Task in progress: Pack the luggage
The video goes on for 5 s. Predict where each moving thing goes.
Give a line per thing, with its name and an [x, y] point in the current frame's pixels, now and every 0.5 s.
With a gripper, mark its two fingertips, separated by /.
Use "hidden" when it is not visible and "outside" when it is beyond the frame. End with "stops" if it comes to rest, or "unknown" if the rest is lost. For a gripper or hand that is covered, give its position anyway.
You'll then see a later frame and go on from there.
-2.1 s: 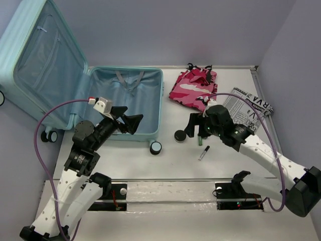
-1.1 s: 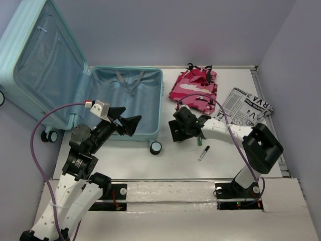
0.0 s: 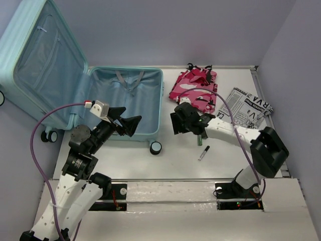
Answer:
clear bottle with black cap: [205, 130] [205, 130] [205, 130] [205, 130] [205, 130] [205, 130] [205, 130] [206, 128] hidden [146, 119] [148, 120]
robot's left gripper: [126, 107]/[141, 115] [120, 106]/[136, 111] [107, 108]/[125, 108] [107, 109]/[125, 108] [109, 109]/[126, 109] [110, 108]/[127, 109] stops
robot's right gripper: [175, 128]/[186, 125] [147, 100]/[158, 96] [130, 112]/[139, 107] [129, 107]/[142, 100] [193, 106]/[199, 106] [212, 125]/[216, 126] [201, 127]/[210, 129] [202, 126]/[208, 127] [168, 101]/[173, 101] [149, 105]/[159, 103] [197, 134]/[205, 134]

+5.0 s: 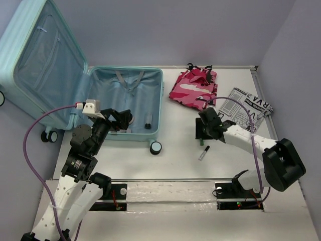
small green tube: [201, 139] [192, 132] [151, 103] [128, 127] [126, 126] [126, 126] [126, 126] hidden hidden [126, 126] [126, 126]
slim clear vial with black cap: [204, 153] [204, 153] [204, 153] [204, 153] [204, 153] hidden hidden [142, 94] hidden [122, 128] [122, 128]
robot's left gripper: [112, 108]/[129, 109] [112, 108]/[128, 109] [117, 107]/[133, 110] [161, 117]/[171, 122] [198, 142]/[209, 151] [199, 149]/[204, 154] [193, 142]/[194, 143] [135, 102]/[137, 102] [132, 108]/[147, 104] [193, 127]/[207, 129] [211, 127]/[226, 128]
robot's right gripper: [197, 135]/[206, 135] [199, 134]/[200, 134] [147, 99]/[155, 98] [193, 97]/[200, 99] [225, 107]/[234, 110] [225, 109]/[234, 112] [224, 110]/[233, 112] [220, 114]/[229, 116] [218, 115]/[227, 118] [235, 102]/[246, 106] [230, 108]/[241, 111]

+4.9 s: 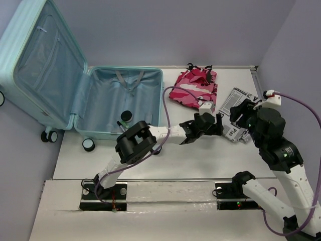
newspaper-print garment: [241, 115] [241, 115] [224, 124] [213, 132] [213, 132] [212, 131] [217, 132] [226, 132] [229, 129] [209, 116] [157, 105]
robot's left gripper: [209, 127]/[223, 128] [215, 126]/[225, 126] [199, 133]/[199, 133] [179, 140]/[192, 138] [179, 138]/[192, 137] [185, 138]/[193, 137] [189, 138]/[191, 138] [200, 134]/[202, 134] [202, 139]/[204, 139] [197, 139]/[205, 140] [146, 117]/[157, 117]
robot's right gripper: [232, 107]/[243, 110] [226, 112]/[237, 114] [219, 122]/[231, 125] [226, 126]/[239, 135] [235, 126]/[242, 138] [232, 122]/[235, 130] [236, 127]/[236, 127] [243, 120]/[244, 121] [241, 113]/[241, 113] [218, 98]/[219, 98] [158, 85]/[159, 85]

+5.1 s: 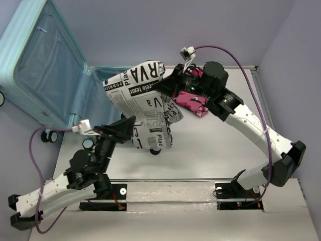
newspaper-print garment: [144, 103] [138, 100] [118, 100] [134, 94] stops
pink camouflage garment: [194, 90] [194, 90] [194, 90] [194, 90] [194, 90] [194, 90] [193, 90] [204, 102] [211, 110] [210, 111] [208, 113]
robot's left gripper: [126, 117]/[135, 116] [108, 122]/[122, 118] [117, 120]/[128, 117] [127, 111]/[139, 108] [127, 108]/[141, 105] [136, 108]/[149, 106] [147, 112]/[160, 112] [158, 113]/[172, 115] [176, 112]/[190, 115] [184, 114]/[196, 117] [191, 119]/[193, 120]
robot's right gripper: [153, 84]/[153, 84] [127, 83]/[127, 82] [115, 76]/[116, 75] [140, 70]/[148, 73] [152, 67]/[158, 67] [206, 100]/[219, 107] [199, 105]/[208, 111] [215, 118]/[215, 118] [225, 120]/[234, 130] [225, 126]/[231, 133] [227, 128]/[229, 130]

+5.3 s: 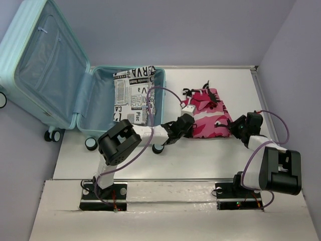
pink camouflage garment: [207, 113] [205, 118] [205, 118] [206, 118] [205, 116] [205, 115] [206, 115] [205, 111] [193, 92] [151, 82] [124, 92]
robot's left gripper: [192, 131]/[193, 131] [182, 122]/[197, 125] [179, 112]/[193, 112] [179, 113]/[194, 113] [181, 112]/[192, 112] [185, 111]/[190, 110] [186, 111]/[190, 110] [191, 104]/[195, 105] [189, 89]/[194, 89] [133, 57]/[138, 55] [99, 70]/[115, 62]
robot's right gripper: [226, 125]/[229, 129] [226, 120]/[235, 130] [228, 123]/[238, 134] [224, 130]/[233, 141] [221, 127]/[227, 137] [221, 128]/[224, 134] [221, 131]/[222, 132] [222, 126]/[223, 128] [217, 113]/[218, 114] [166, 89]/[167, 90] [137, 107]/[149, 108]

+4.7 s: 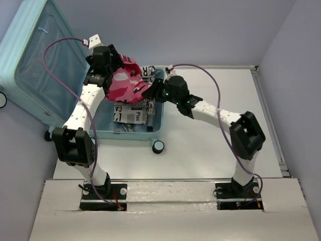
pink camouflage garment: [126, 80] [122, 100] stops
robot's left gripper: [104, 66]/[119, 59] [102, 76]/[117, 69] [92, 88]/[110, 80] [102, 95]/[118, 89] [126, 75]/[140, 72] [137, 70]/[150, 69] [147, 74]/[148, 74] [141, 81]/[154, 81] [109, 69]/[127, 64] [46, 120]/[61, 104] [38, 115]/[47, 106]
robot's right gripper: [142, 94]/[149, 95] [138, 106]/[150, 106] [165, 103]/[169, 102] [186, 118]/[187, 118] [188, 119]/[188, 119] [187, 120]/[187, 120] [185, 121]/[186, 121] [185, 121]/[185, 121] [186, 119]/[187, 119] [187, 124]/[188, 124] [186, 126]/[187, 126]

